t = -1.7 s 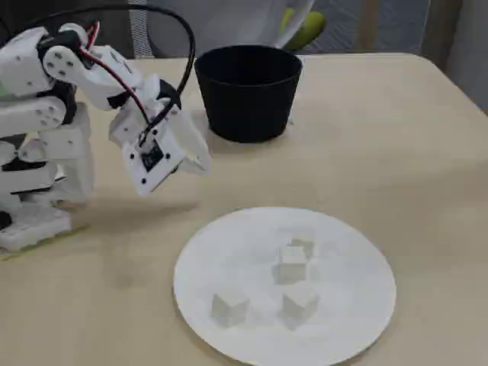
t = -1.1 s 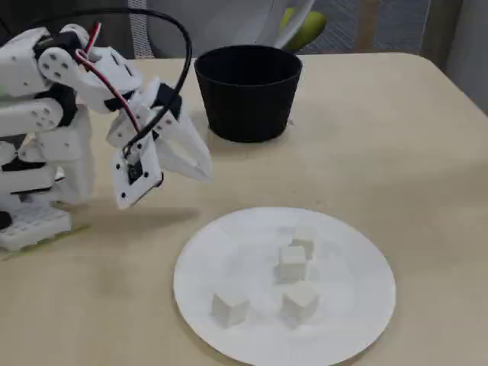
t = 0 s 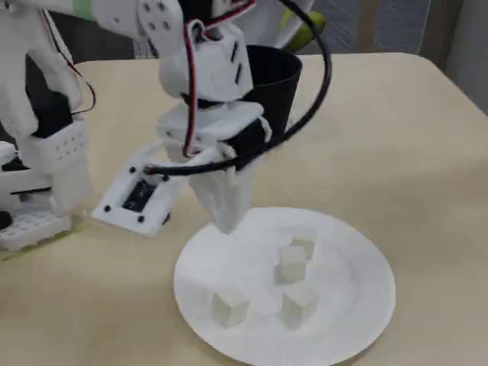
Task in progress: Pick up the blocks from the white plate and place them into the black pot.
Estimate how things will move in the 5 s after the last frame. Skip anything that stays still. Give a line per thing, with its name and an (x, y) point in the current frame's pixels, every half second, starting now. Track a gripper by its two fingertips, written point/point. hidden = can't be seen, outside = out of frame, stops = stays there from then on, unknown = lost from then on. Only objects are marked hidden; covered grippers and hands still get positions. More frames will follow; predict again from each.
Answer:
white cube: (300, 301) (300, 301) (303, 272) (310, 198) (317, 125) (321, 81) hidden hidden hidden hidden hidden
gripper: (226, 232)/(226, 232) (263, 259)/(308, 278) (273, 284)/(330, 312) (286, 301)/(302, 311) (356, 213)/(378, 210) (282, 56)/(293, 44) (250, 45)/(257, 33) (248, 63)/(264, 39) (247, 158)/(248, 158) (216, 254)/(216, 254) (193, 265)/(240, 301)

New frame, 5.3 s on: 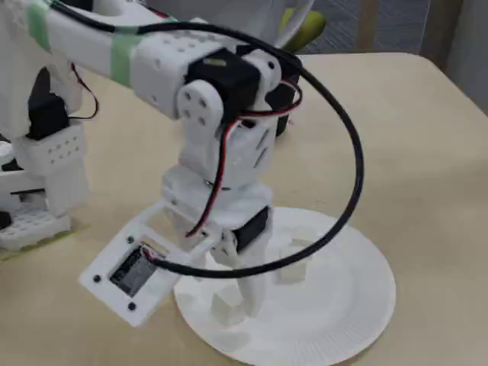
white cube: (230, 307) (228, 304) (323, 172) (270, 56) (243, 39) hidden hidden hidden hidden hidden hidden
gripper: (189, 271)/(235, 307) (200, 294)/(214, 306) (315, 206)/(333, 202) (261, 47)/(271, 36) (245, 63)/(251, 52) (251, 69)/(261, 54) (267, 131)/(267, 131) (290, 180)/(290, 180) (281, 175)/(281, 175) (277, 213)/(335, 214) (281, 233)/(344, 243)

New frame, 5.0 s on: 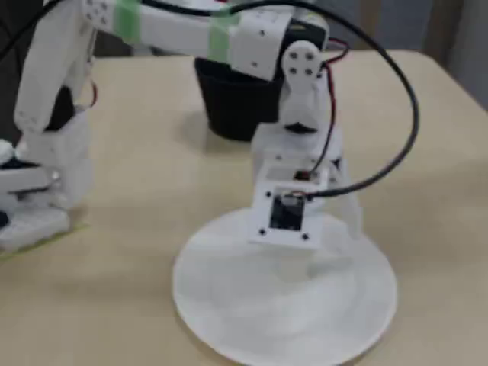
white cube: (303, 242) hidden hidden (329, 79) (239, 31) hidden hidden hidden hidden hidden hidden
gripper: (281, 233)/(344, 243) (279, 250)/(331, 262) (296, 246)/(314, 249) (329, 100)/(345, 91) (238, 43)/(245, 32) (244, 55)/(269, 20) (261, 104)/(261, 104) (250, 191)/(250, 191) (241, 225)/(268, 220) (241, 243)/(304, 240) (254, 257)/(316, 257)

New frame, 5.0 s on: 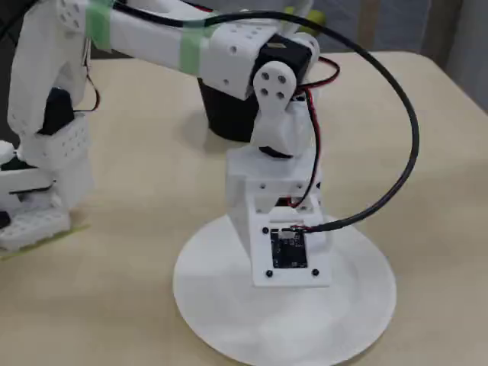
gripper: (254, 257)/(316, 257) (262, 270)/(280, 271) (309, 206)/(328, 202) (301, 0)/outside (258, 29)/(266, 17) (258, 47)/(274, 24) (254, 50)/(266, 35) (258, 59)/(258, 59) (211, 121)/(211, 121) (198, 168)/(198, 168) (195, 179)/(195, 179)

